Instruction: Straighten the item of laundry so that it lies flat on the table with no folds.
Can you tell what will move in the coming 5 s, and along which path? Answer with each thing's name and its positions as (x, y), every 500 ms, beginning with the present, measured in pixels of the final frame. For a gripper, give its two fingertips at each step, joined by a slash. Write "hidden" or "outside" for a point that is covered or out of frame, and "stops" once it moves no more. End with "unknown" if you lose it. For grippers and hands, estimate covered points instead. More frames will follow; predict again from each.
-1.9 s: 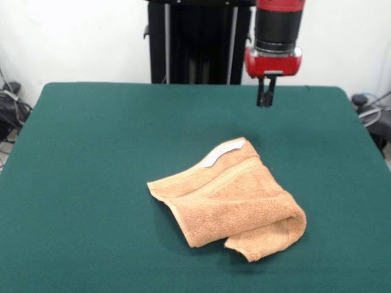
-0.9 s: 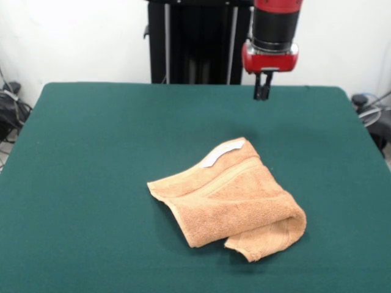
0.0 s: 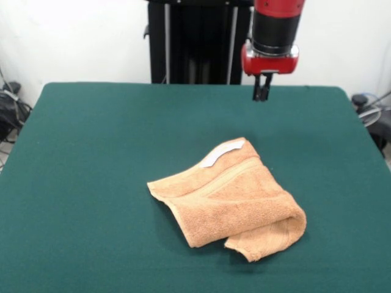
robot gripper: (256, 101)/(265, 101) (257, 104)/(265, 104) (255, 104)/(264, 104) (257, 111)/(266, 112) (248, 128)/(257, 129) (241, 143)/(250, 145) (238, 153)/(247, 155) (235, 160)/(244, 162) (229, 158)/(237, 160) (232, 148)/(241, 149) (240, 141)/(250, 143)

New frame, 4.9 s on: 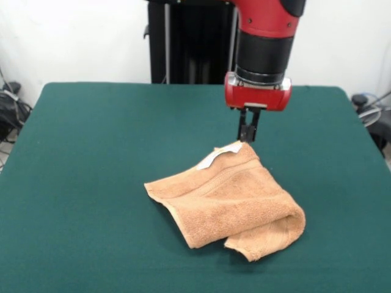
robot gripper: (241, 141)/(250, 142) (238, 143)/(247, 145) (231, 154)/(241, 156) (223, 164)/(233, 165) (209, 167)/(219, 168) (198, 165)/(208, 167) (204, 163)/(214, 165) (213, 163)/(223, 164) (206, 167)/(216, 169) (192, 178)/(202, 180) (189, 185)/(200, 187)

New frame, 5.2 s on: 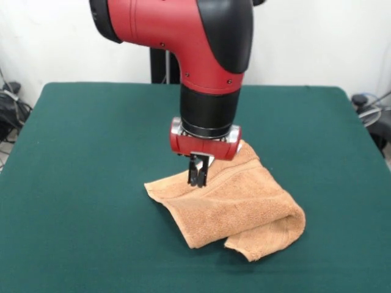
robot gripper: (191, 186)/(202, 187) (201, 187)/(211, 189) (206, 188)/(216, 190) (206, 194)/(215, 195) (204, 197)/(213, 199) (199, 193)/(209, 194) (185, 176)/(194, 178) (190, 172)/(199, 173) (198, 172)/(207, 174) (189, 172)/(198, 173) (186, 172)/(195, 173)

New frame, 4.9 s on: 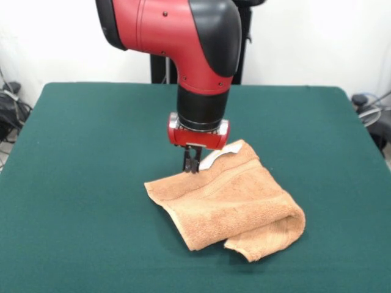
robot gripper: (186, 172)/(195, 173) (186, 172)/(195, 173) (185, 172)/(194, 173) (173, 171)/(196, 175) (168, 170)/(197, 176) (167, 173)/(196, 179) (166, 178)/(195, 183) (166, 181)/(195, 185) (173, 183)/(189, 185) (177, 184)/(188, 186) (177, 184)/(188, 186)

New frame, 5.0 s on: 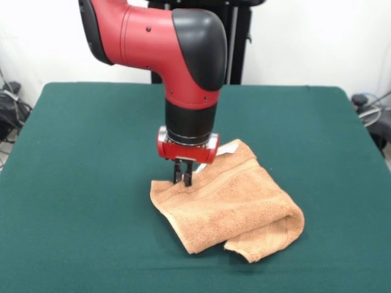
orange towel: (230, 203) (230, 203) (231, 203) (233, 202) (234, 200) (235, 197) (235, 193) (235, 187) (236, 183) (233, 179) (225, 174)
robot gripper: (177, 184)/(188, 186) (178, 184)/(188, 186) (180, 180)/(190, 183) (185, 175)/(195, 178) (188, 169)/(199, 172) (191, 159)/(201, 162) (194, 147)/(205, 150) (199, 134)/(209, 137) (204, 126)/(214, 129) (204, 117)/(214, 121) (196, 113)/(206, 117)

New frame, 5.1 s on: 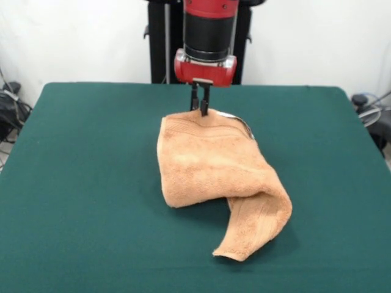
orange towel: (224, 173) (212, 170) (202, 166) (199, 162) (199, 161) (197, 159) (191, 156) (180, 147) (181, 146) (181, 145) (175, 141)
robot gripper: (194, 112)/(204, 116) (178, 109)/(188, 113) (167, 105)/(177, 110) (165, 101)/(176, 105) (167, 99)/(177, 104) (164, 96)/(174, 101) (155, 91)/(165, 96) (144, 82)/(154, 88) (146, 81)/(156, 87) (147, 80)/(156, 85) (141, 76)/(151, 81)

